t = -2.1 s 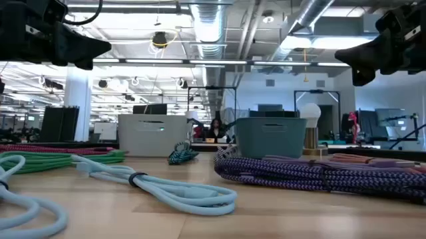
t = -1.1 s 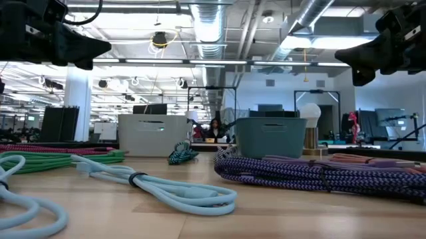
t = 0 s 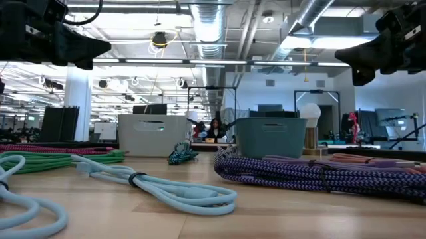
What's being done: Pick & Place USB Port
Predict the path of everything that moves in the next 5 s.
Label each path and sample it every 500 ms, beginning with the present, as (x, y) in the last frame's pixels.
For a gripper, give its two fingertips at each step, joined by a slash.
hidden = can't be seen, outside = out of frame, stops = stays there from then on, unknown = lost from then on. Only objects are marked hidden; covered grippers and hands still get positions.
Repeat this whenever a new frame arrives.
robot's left gripper: (110, 47)/(110, 47) (110, 47)/(110, 47) (110, 47)/(110, 47) (111, 44)/(110, 44) (111, 43)/(110, 43) (111, 44)/(110, 43) (114, 48)/(114, 48) (114, 48)/(114, 48) (115, 50)/(114, 50) (117, 64)/(117, 64) (118, 66)/(117, 66)
robot's right gripper: (336, 57)/(335, 57) (336, 57)/(335, 57) (335, 57)/(335, 57) (335, 56)/(335, 57) (334, 53)/(334, 53) (338, 74)/(338, 74) (358, 81)/(358, 81) (384, 97)/(385, 101) (394, 142)/(396, 141) (407, 173)/(406, 167) (402, 171)/(402, 170)

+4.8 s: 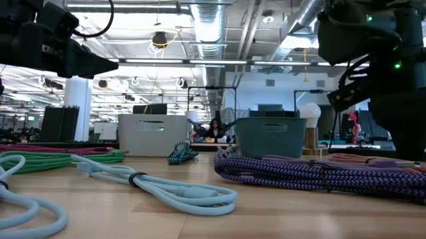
white coiled cable: hidden hidden (323, 68) (289, 64) (268, 88) (262, 120) (267, 130) hidden hidden hidden hidden
robot's right gripper: (407, 176)/(406, 172) (402, 160)/(402, 160) (336, 87)/(336, 87) (284, 56)/(284, 56) (261, 89)/(261, 89) (258, 124)/(258, 124) (262, 130)/(263, 130) (261, 125)/(263, 125) (280, 83)/(281, 86) (269, 41)/(268, 46) (290, 18)/(289, 21)

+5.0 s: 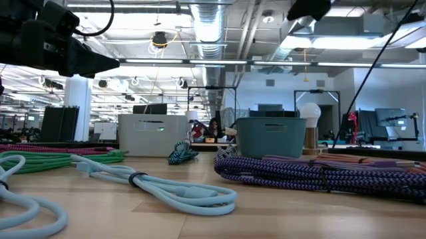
pink braided cable: (55, 151) (55, 151) (55, 151) (55, 151) (55, 151) (55, 151) (55, 151) (55, 151) (56, 148) (61, 141) (65, 133)
robot's left gripper: (119, 65)/(118, 65) (119, 63)/(119, 63) (119, 61)/(119, 61) (118, 76)/(118, 75) (105, 81)/(105, 80) (94, 110)/(94, 110) (88, 126)/(90, 125) (92, 137)/(96, 133) (80, 158)/(83, 158) (81, 156)/(81, 156) (94, 132)/(94, 132)
robot's right gripper: (290, 18)/(289, 21) (313, 43)/(312, 44) (304, 17)/(302, 19) (294, 50)/(293, 51) (292, 80)/(292, 82) (287, 95)/(288, 96) stops

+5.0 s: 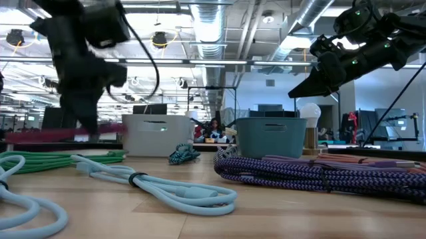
pink braided cable: (65, 133) (101, 90) (150, 80) (158, 112) (160, 125) hidden hidden hidden hidden hidden hidden
robot's left gripper: (94, 132)/(94, 132) (122, 86)/(123, 85) (162, 73)/(162, 72) (168, 109)/(168, 108) (168, 123)/(170, 121) (170, 120)/(173, 117) (179, 61)/(179, 57) (160, 56)/(157, 52) (151, 53)/(147, 49) stops
robot's right gripper: (288, 95)/(288, 96) (288, 95)/(288, 96) (288, 95)/(288, 96) (288, 96)/(289, 97) (288, 96)/(289, 97) (288, 96)/(289, 97) (288, 95)/(288, 96) (284, 78)/(284, 79) (318, 59)/(319, 62) (341, 65)/(347, 76) (356, 99)/(370, 112)

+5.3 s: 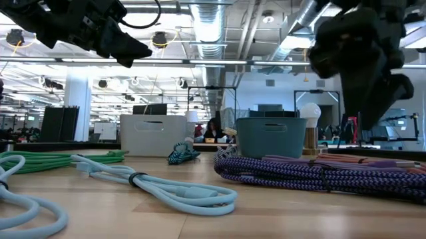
orange coiled cable: (373, 163) (373, 163) (370, 162) (360, 153) (308, 113) (268, 85) (262, 87) (263, 105) (266, 121) hidden hidden
robot's right gripper: (347, 121)/(362, 133) (363, 171)/(376, 174) (371, 175)/(374, 175) (367, 167)/(367, 167) (294, 106)/(294, 106) (268, 90)/(268, 90) (260, 87)/(260, 87) (265, 115)/(265, 115) (267, 129)/(268, 129) (258, 113)/(261, 116) (247, 75)/(246, 80)

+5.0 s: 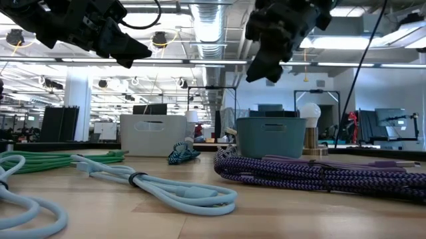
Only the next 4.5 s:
robot's right gripper: (247, 75)/(246, 80) (245, 67)/(243, 72) (226, 48)/(225, 53) (240, 67)/(240, 71) (246, 68)/(244, 72) (234, 55)/(229, 58) (227, 128)/(219, 123) (232, 157)/(220, 150) (226, 153)/(218, 150) (226, 155)/(218, 152)

